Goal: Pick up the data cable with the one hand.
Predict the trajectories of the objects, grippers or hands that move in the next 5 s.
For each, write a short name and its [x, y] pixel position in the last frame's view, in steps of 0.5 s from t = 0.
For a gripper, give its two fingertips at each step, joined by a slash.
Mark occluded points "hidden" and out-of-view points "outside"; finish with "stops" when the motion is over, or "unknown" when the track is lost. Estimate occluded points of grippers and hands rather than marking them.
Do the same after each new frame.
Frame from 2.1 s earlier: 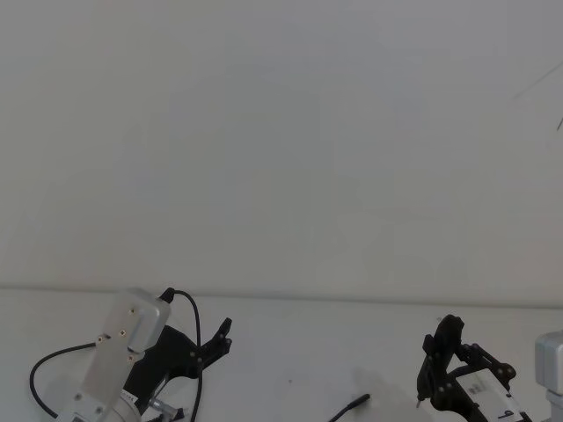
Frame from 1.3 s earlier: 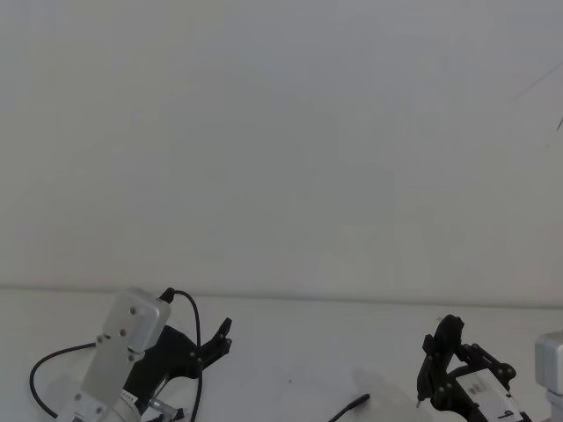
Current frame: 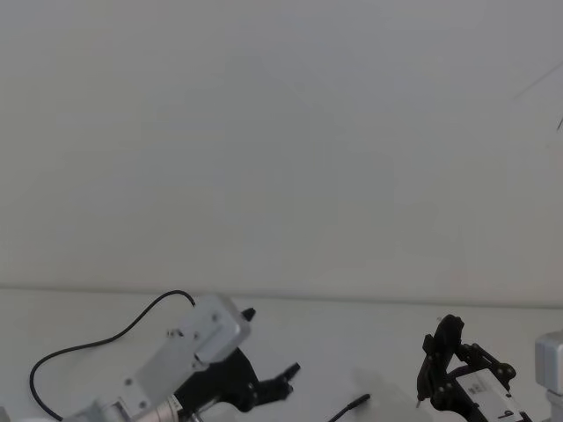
robot's left gripper: [254, 315]/[295, 369] [292, 351]/[322, 418] [296, 372]/outside [299, 389]/outside [300, 392]/outside [300, 391]/outside [301, 385]/outside [298, 379]/outside [299, 383]/outside [304, 396]/[314, 416] [306, 404]/[308, 409]

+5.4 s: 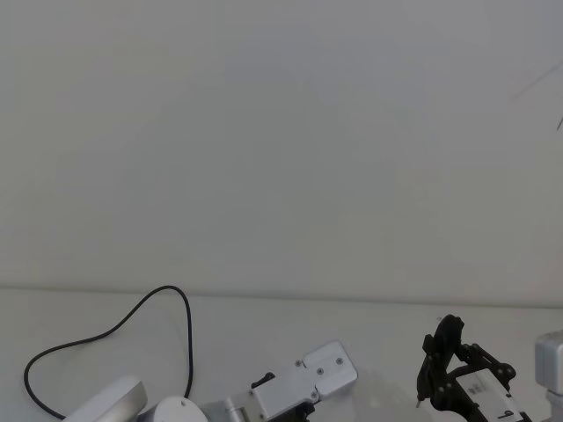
black data cable: [174, 360] [184, 358] [193, 357] [200, 358] [205, 361] [209, 363] stops
black electric screwdriver: [438, 358] [471, 337] [505, 317] [507, 308] [489, 307] [470, 306] [479, 301] [489, 308] [490, 312] stops
robot's left gripper: [307, 405]/[309, 409] [321, 390]/[323, 394] [337, 368]/[340, 373] [337, 379]/[339, 383] [344, 383]/[346, 388] [349, 384]/[351, 389] stops
robot's right gripper: [422, 341]/[438, 337] [431, 330]/[448, 326] [483, 298]/[499, 296] [527, 278]/[543, 280] [498, 289]/[512, 292] [454, 289]/[467, 292] [468, 277]/[482, 280] [479, 286]/[493, 288] [478, 290]/[491, 292] stops

